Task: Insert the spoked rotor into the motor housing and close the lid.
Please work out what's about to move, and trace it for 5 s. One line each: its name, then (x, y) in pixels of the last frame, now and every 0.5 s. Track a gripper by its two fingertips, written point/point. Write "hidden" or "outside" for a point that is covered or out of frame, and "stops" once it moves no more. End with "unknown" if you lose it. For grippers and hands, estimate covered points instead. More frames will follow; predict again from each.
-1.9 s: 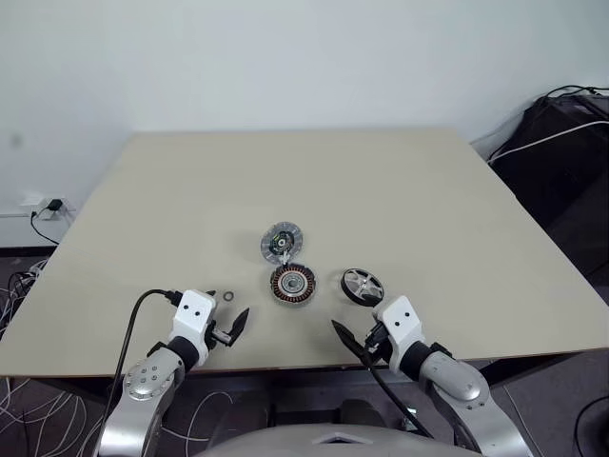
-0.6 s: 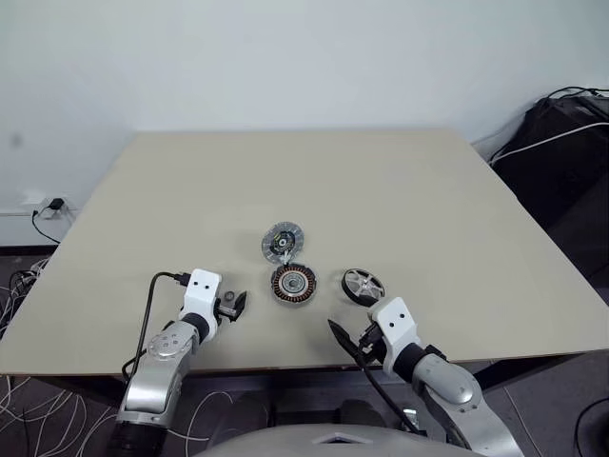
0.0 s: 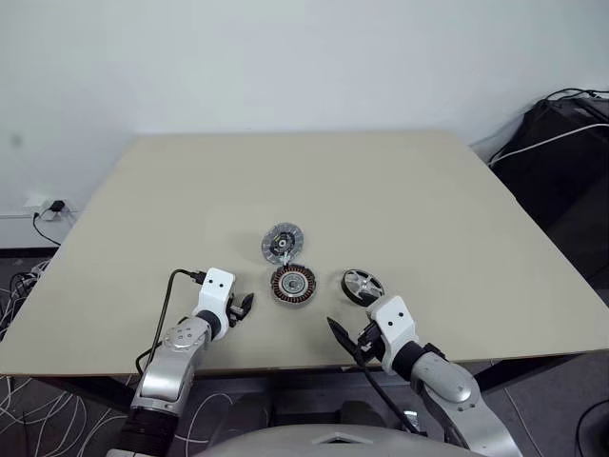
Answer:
small dark ring: (228, 296) (229, 295) (270, 280) (296, 278) (294, 283) (294, 283) (294, 283) (293, 284) (292, 284) hidden hidden
left gripper: (226, 290)/(254, 293) (227, 288)/(243, 290) (269, 274)/(279, 277) (294, 274)/(303, 277) (292, 272)/(307, 278) (271, 272)/(281, 276) (255, 296)/(259, 298) (255, 308)/(259, 310) stops
right gripper: (326, 317)/(368, 309) (327, 315)/(368, 307) (328, 314)/(369, 306) (329, 313)/(370, 306) (329, 313)/(370, 306) (328, 305)/(365, 294) (314, 288)/(331, 278) (298, 290)/(303, 285) (290, 288)/(293, 284) stops

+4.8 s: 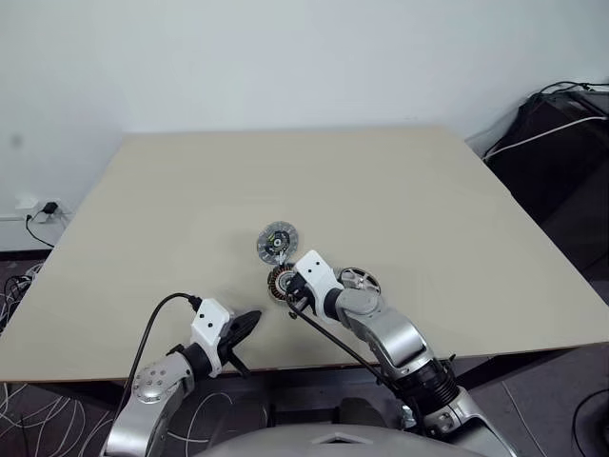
spoked rotor: (360, 287) (358, 286) (357, 286) (357, 286) (356, 285) (354, 284) (352, 284) (345, 279) (325, 265) (288, 274) (284, 280)
right gripper: (287, 286)/(291, 282) (288, 285)/(292, 281) (322, 279)/(326, 274) (377, 276)/(380, 269) (381, 284)/(381, 276) (372, 284)/(370, 275) (366, 286)/(362, 276) (365, 288)/(363, 278) (345, 273)/(344, 264) (308, 277)/(305, 268) (305, 284)/(301, 275)

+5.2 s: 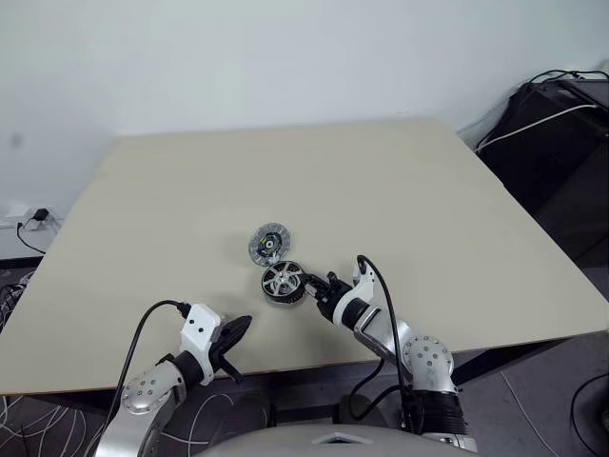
spoked rotor: (284, 281) (285, 283) (285, 283) (287, 283) (287, 283) (287, 283) (287, 283) (287, 283) (294, 282) (312, 281) (330, 289)
motor housing with copper coils: (285, 286) (285, 286) (285, 286) (287, 285) (287, 285) (287, 285) (287, 285) (287, 285) (294, 284) (312, 283) (328, 292)
round gray motor lid: (269, 245) (269, 245) (269, 245) (273, 244) (273, 244) (273, 244) (273, 244) (273, 244) (285, 244) (315, 244) (356, 256)
left gripper: (249, 315)/(253, 317) (249, 312)/(253, 315) (253, 309)/(257, 311) (257, 311)/(261, 313) (258, 311)/(261, 313) (260, 311)/(264, 313) (261, 312)/(265, 313) (260, 313)/(263, 315) (259, 313)/(263, 315) (260, 311)/(264, 313) (265, 310)/(269, 312)
right gripper: (304, 285)/(301, 275) (305, 271)/(302, 260) (318, 265)/(335, 263) (285, 284)/(289, 272) (280, 293)/(286, 277) (289, 299)/(295, 270) (296, 303)/(299, 268) (298, 304)/(299, 269) (301, 304)/(303, 268) (312, 304)/(319, 268) (316, 310)/(342, 278)

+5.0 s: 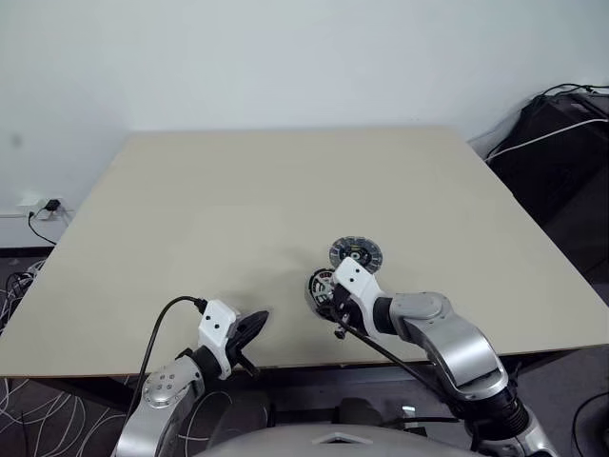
spoked rotor: (330, 289) (330, 289) (319, 291) (314, 291) (318, 290) (320, 290) (324, 289) (330, 287) (328, 293) (319, 294) (311, 295)
motor housing with copper coils: (328, 292) (329, 292) (319, 294) (314, 294) (318, 293) (320, 293) (323, 292) (329, 290) (327, 296) (317, 297) (311, 298)
round gray motor lid: (356, 256) (364, 266) (350, 264) (343, 263) (347, 263) (349, 264) (357, 267) (371, 272) (372, 281) (364, 284) (352, 280)
right gripper: (316, 310)/(342, 278) (310, 301)/(337, 276) (293, 292)/(326, 272) (283, 292)/(315, 268) (298, 311)/(321, 274) (326, 316)/(334, 281) (335, 314)/(340, 280) (340, 311)/(344, 279) (335, 319)/(339, 280) (323, 321)/(329, 279) (291, 315)/(312, 277)

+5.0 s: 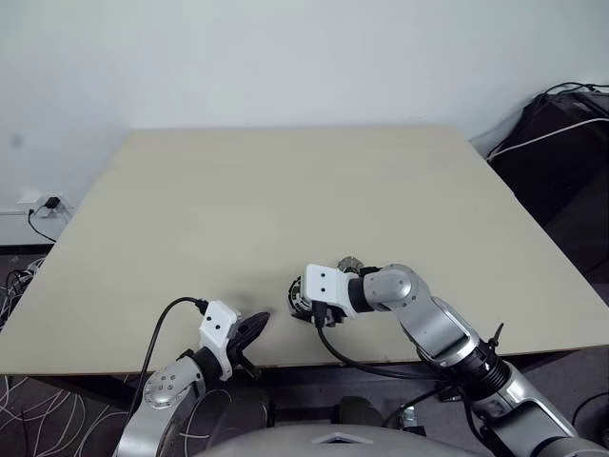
round gray motor lid: (352, 280) (352, 283) (351, 283) (344, 284) (326, 279) (331, 283) (332, 283) (329, 284) (316, 289) (312, 295) (311, 295)
right gripper: (291, 315)/(312, 277) (298, 220)/(306, 216) (383, 283)/(389, 276) (353, 285)/(356, 280) (324, 294)/(325, 290) (341, 324)/(344, 320) (373, 314)/(376, 309) (336, 287)/(339, 283) (310, 291)/(313, 287) (295, 293)/(299, 289) (300, 278)/(312, 266)

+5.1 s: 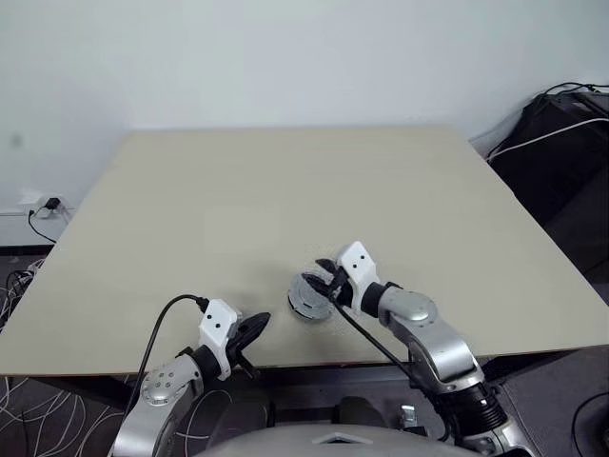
left gripper: (266, 311)/(270, 314) (266, 313)/(270, 315) (265, 312)/(269, 315) (265, 311)/(268, 313) (265, 311)/(268, 313) (265, 310)/(268, 312) (264, 308)/(268, 311) (260, 294)/(265, 296) (264, 264)/(269, 266) (296, 279)/(301, 282) (290, 288)/(295, 290)
right gripper: (302, 274)/(316, 260) (297, 296)/(315, 269) (296, 305)/(314, 275) stops

